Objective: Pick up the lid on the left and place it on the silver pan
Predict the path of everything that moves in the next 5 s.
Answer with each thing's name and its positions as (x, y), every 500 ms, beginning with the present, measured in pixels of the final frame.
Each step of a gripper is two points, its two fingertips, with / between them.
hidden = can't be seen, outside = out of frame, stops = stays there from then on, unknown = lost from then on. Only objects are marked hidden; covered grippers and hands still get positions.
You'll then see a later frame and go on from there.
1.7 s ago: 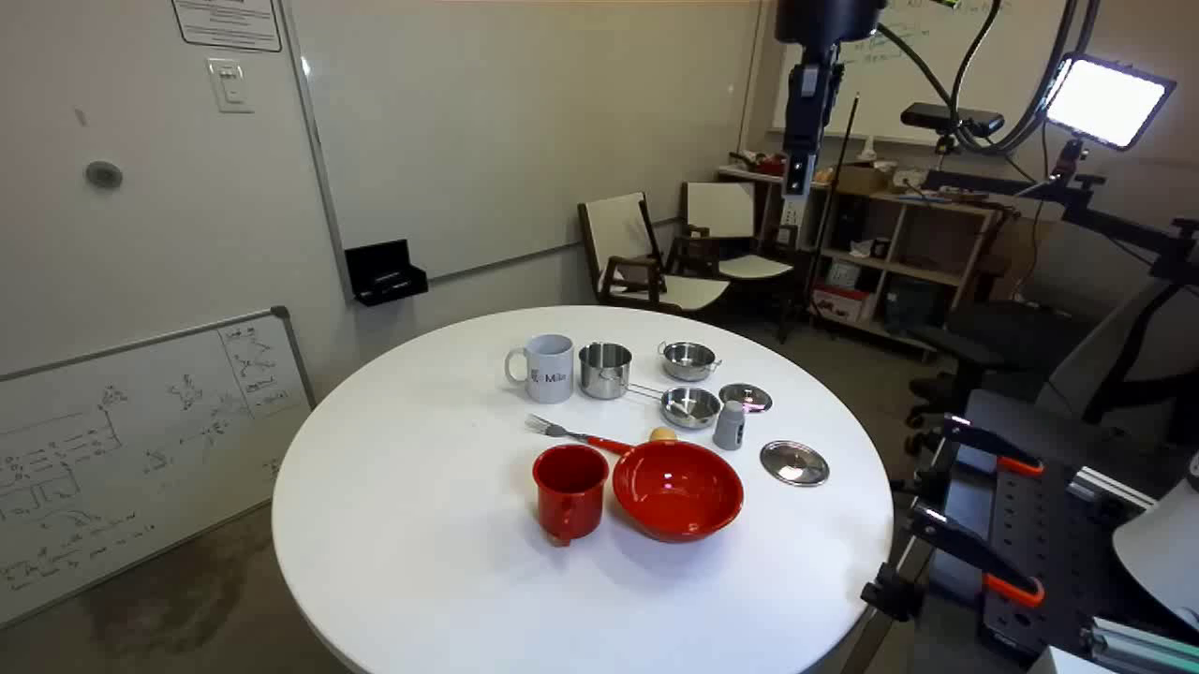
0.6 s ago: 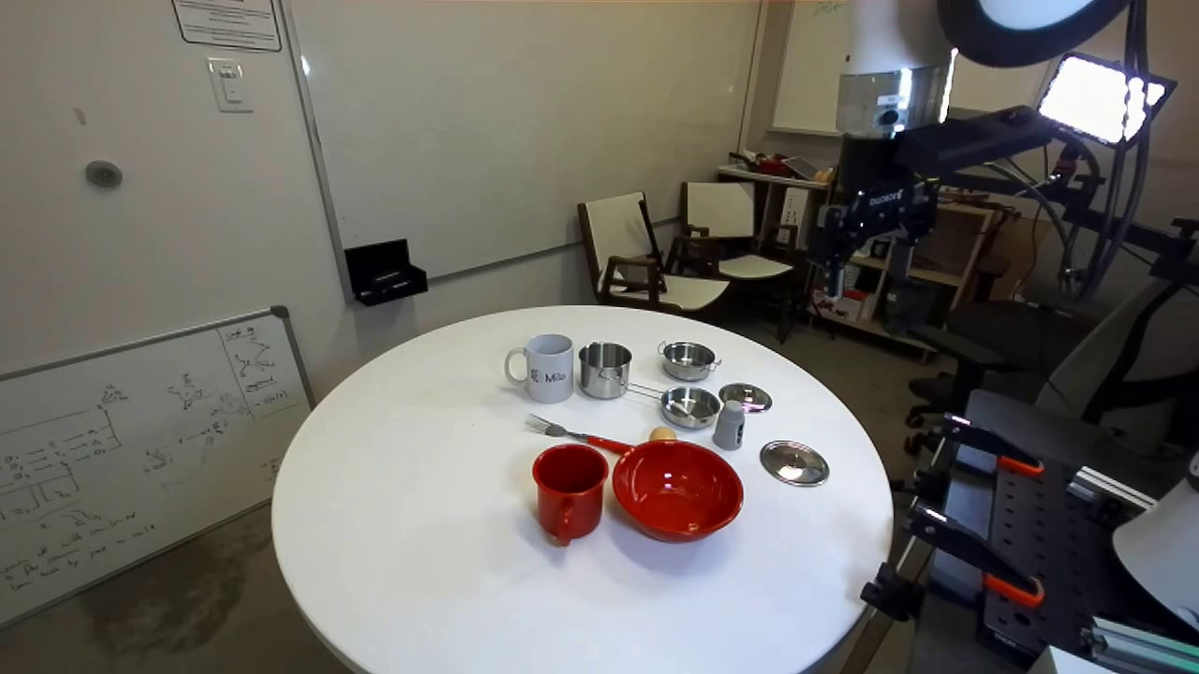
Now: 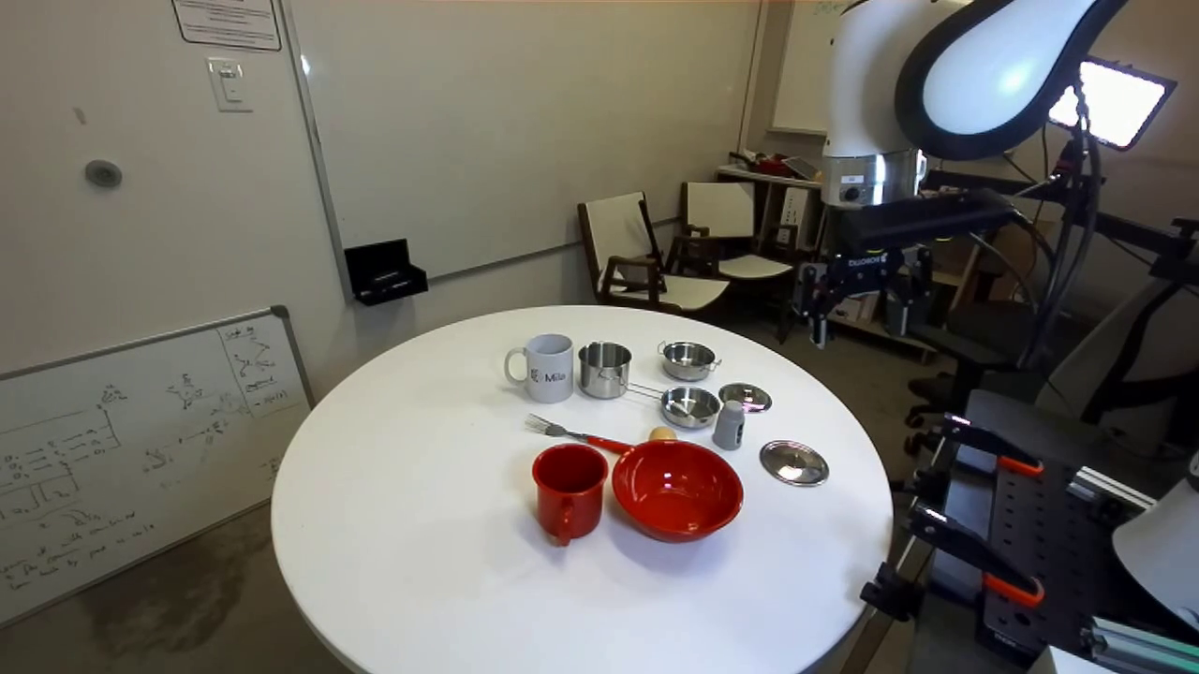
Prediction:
gripper: (890, 331)/(819, 343) (882, 330)/(811, 338) (850, 345)/(784, 338) (840, 386)/(775, 374) (824, 417)/(761, 403) (825, 438)/(764, 424) (830, 447)/(772, 432) (827, 454)/(770, 437) (812, 460)/(781, 450) (796, 456)/(796, 456) (796, 451)/(795, 451)

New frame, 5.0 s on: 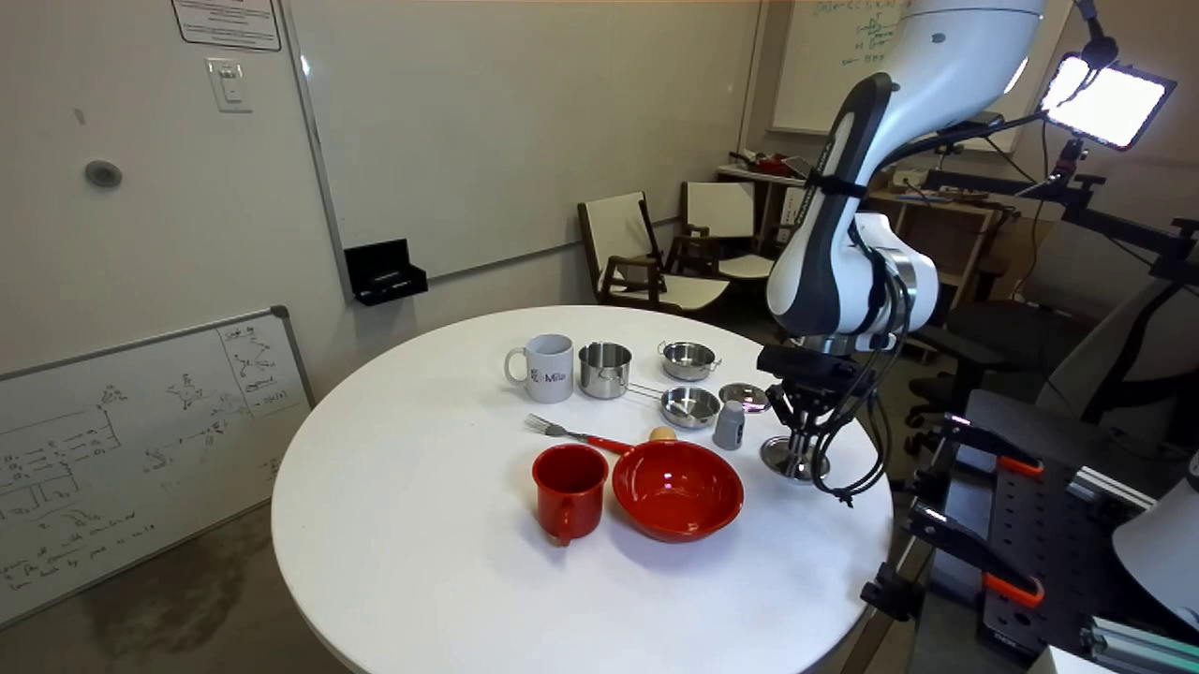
large silver lid: (794, 459) (789, 420) (779, 381) (736, 350) (693, 352) (693, 376) (692, 392) (691, 398) stops
gripper: (796, 451)/(795, 451) (805, 413)/(804, 413) (780, 374)/(780, 374) (734, 339)/(733, 339) (692, 344)/(691, 344) (694, 371)/(694, 371) (692, 383)/(692, 383) (694, 390)/(693, 390) (694, 392)/(693, 392) (699, 389)/(686, 394) (705, 377)/(671, 387)

